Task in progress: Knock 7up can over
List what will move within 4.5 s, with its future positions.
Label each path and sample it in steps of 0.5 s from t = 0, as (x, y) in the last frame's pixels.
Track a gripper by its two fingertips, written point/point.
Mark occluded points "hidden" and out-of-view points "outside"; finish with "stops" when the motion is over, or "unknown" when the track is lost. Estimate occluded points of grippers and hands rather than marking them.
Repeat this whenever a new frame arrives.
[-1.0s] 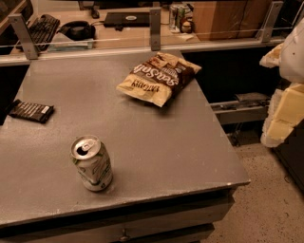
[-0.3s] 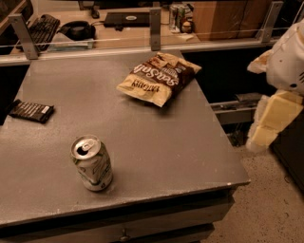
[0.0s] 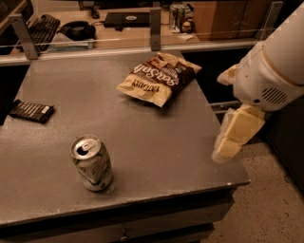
green and silver 7up can: (92, 163) (92, 163) (92, 163) (92, 163) (92, 163) (92, 162) (90, 158) (89, 137) (90, 125) (89, 125)
robot gripper with yellow fingers: (219, 159)/(219, 79) (174, 175)/(181, 96) (156, 182)/(167, 103) (144, 186)/(158, 107) (117, 194)/(136, 115) (95, 196)/(120, 118) (84, 183)/(113, 112) (77, 153)/(108, 89) (76, 128)/(106, 71) (104, 125)/(127, 63)

